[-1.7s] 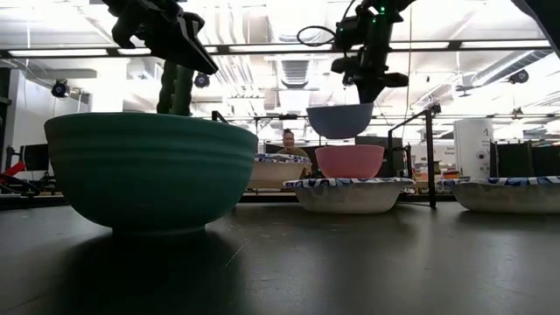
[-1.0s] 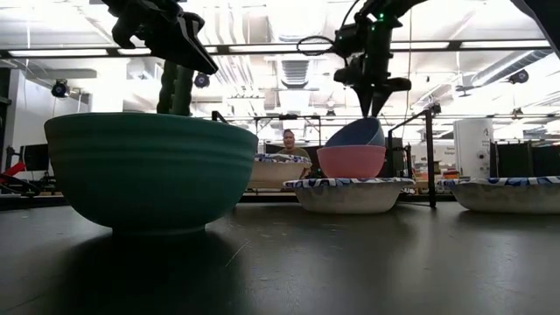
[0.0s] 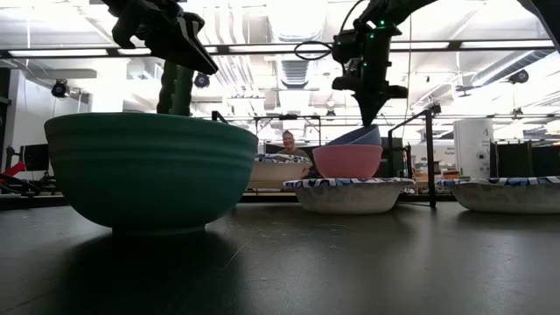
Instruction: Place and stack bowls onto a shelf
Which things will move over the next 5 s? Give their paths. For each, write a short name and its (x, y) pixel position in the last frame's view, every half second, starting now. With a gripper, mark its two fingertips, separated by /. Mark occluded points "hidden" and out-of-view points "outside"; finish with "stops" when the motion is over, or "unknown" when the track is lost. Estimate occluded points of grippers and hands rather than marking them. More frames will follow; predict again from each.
blue bowl: (352, 145) (346, 148) (349, 145) (353, 142) (353, 142) (349, 143) (342, 135) (340, 134) (344, 140) (345, 144) (343, 148)
right gripper: (365, 126)/(367, 126) (363, 131)/(366, 131) (364, 122)/(366, 122) (365, 108)/(367, 108) (358, 117)/(368, 119) (360, 128)/(362, 128) (361, 120)/(365, 120) (360, 121)/(363, 121) (358, 126)/(361, 126) (356, 119)/(362, 121) (357, 126)/(360, 127)

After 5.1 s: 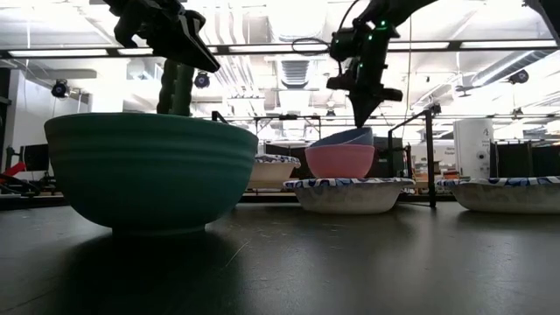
left gripper: (213, 73)/(220, 67) (214, 72)/(220, 67) (214, 72)/(221, 66) (214, 73)/(220, 68) (212, 75)/(219, 70) (211, 77)/(217, 73) (209, 80)/(216, 74) (207, 72)/(215, 65) (225, 51)/(232, 45) (279, 85)/(285, 78) (327, 126)/(332, 121)
right gripper: (357, 128)/(360, 129) (354, 134)/(358, 134) (347, 134)/(350, 134) (330, 134)/(333, 134) (311, 134)/(313, 136) (307, 110)/(311, 113) (326, 88)/(329, 93) (344, 76)/(346, 82) (357, 67)/(360, 73) (372, 78)/(375, 82) (376, 86)/(380, 91)

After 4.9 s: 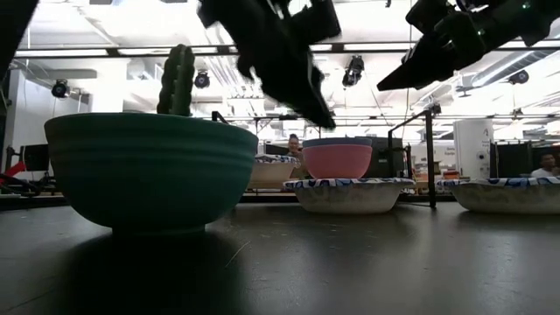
blue-patterned paper bowl: (348, 194) (334, 158) (320, 123) (306, 87) (285, 106) (263, 126) (263, 140) (261, 163) stops
left gripper: (330, 129)/(335, 125) (314, 112)/(319, 106) (299, 94)/(304, 88) (283, 77)/(288, 69) (271, 97)/(274, 91) (258, 116)/(261, 112) (256, 118)/(258, 114) (247, 120)/(250, 117) (254, 68)/(258, 63) (222, 51)/(228, 46) (221, 60)/(227, 55)
right gripper: (376, 86)/(380, 91) (376, 85)/(379, 90) (375, 83)/(378, 89) (374, 82)/(377, 88) (374, 82)/(377, 88) (374, 82)/(376, 88) (374, 82)/(376, 88) (374, 82)/(376, 88) (371, 76)/(374, 81) (362, 45)/(366, 52) (380, 55)/(384, 59)

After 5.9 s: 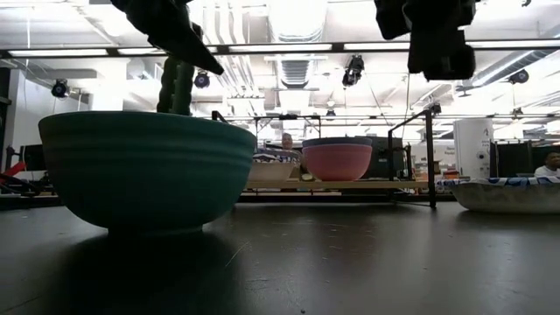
green bowl: (148, 171) (148, 171) (148, 171) (148, 171) (185, 125) (231, 68) (273, 29) (297, 65) (321, 100) (331, 122) (331, 134)
left gripper: (218, 75)/(224, 71) (206, 88)/(213, 84) (195, 101)/(202, 97) (175, 137)/(193, 130) (191, 106)/(209, 99) (216, 59)/(230, 52) (242, 29)/(252, 22) (270, 63)/(278, 57) (298, 97)/(304, 92) (309, 107)/(315, 104) (308, 103)/(316, 100)
right gripper: (411, 72)/(418, 71) (407, 74)/(412, 80) (403, 76)/(406, 90) (379, 27)/(383, 34) (382, 19)/(385, 25) (391, 22)/(394, 28) (400, 22)/(403, 29) (407, 16)/(410, 22) (414, 10)/(416, 16) (413, 8)/(416, 14) (408, 9)/(411, 15)

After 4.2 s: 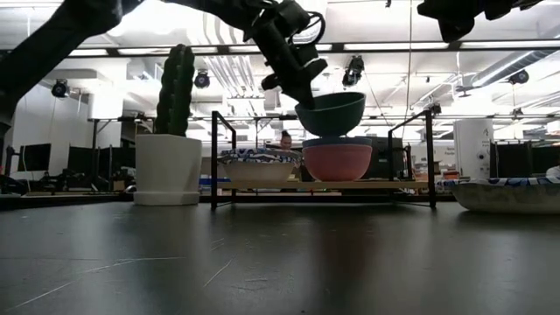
green bowl: (331, 115) (331, 127) (332, 139) (332, 139) (332, 139) (332, 139) (334, 142) (336, 144) stops
left gripper: (310, 110)/(314, 106) (308, 105)/(315, 102) (307, 101)/(316, 99) (274, 65)/(282, 62) (241, 28)/(247, 25) (203, 19)/(211, 10) (181, 22)/(188, 10) (182, 24)/(188, 12) (187, 30)/(193, 19) (192, 36)/(198, 25) (195, 40)/(200, 31)
right gripper: (417, 8)/(419, 14) (411, 8)/(414, 14) (406, 9)/(409, 15) (371, 35)/(375, 41) (337, 61)/(340, 67) (308, 92)/(311, 96) (295, 120)/(297, 124) (301, 127)/(304, 130) (313, 123)/(316, 126) (323, 124)/(326, 126) (323, 136)/(326, 139)

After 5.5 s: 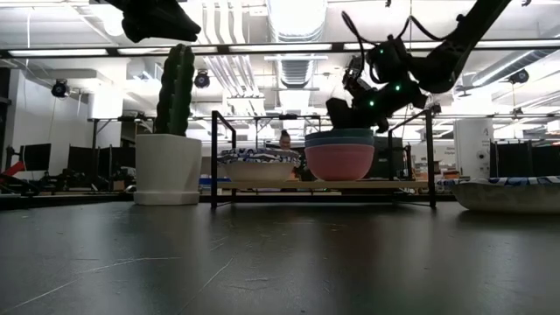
blue-patterned paper bowl: (514, 194) (514, 194) (514, 194) (514, 194) (514, 194) (514, 194) (493, 177) (411, 125) (295, 62) (274, 102) (263, 143)
left gripper: (195, 40)/(200, 31) (196, 39)/(202, 28) (199, 38)/(204, 25) (201, 48)/(205, 32) (203, 57)/(207, 40) (206, 66)/(208, 47) (206, 66)/(208, 47) (207, 68)/(209, 49) (207, 68)/(210, 51) outside outside
right gripper: (323, 138)/(326, 142) (321, 139)/(324, 143) (342, 82)/(345, 88) (378, 109)/(385, 113) (414, 136)/(425, 139) (450, 164)/(466, 165) (444, 153)/(452, 155) (385, 84)/(390, 88) (288, 30)/(292, 36) (264, 85)/(267, 90) (257, 107)/(266, 106)

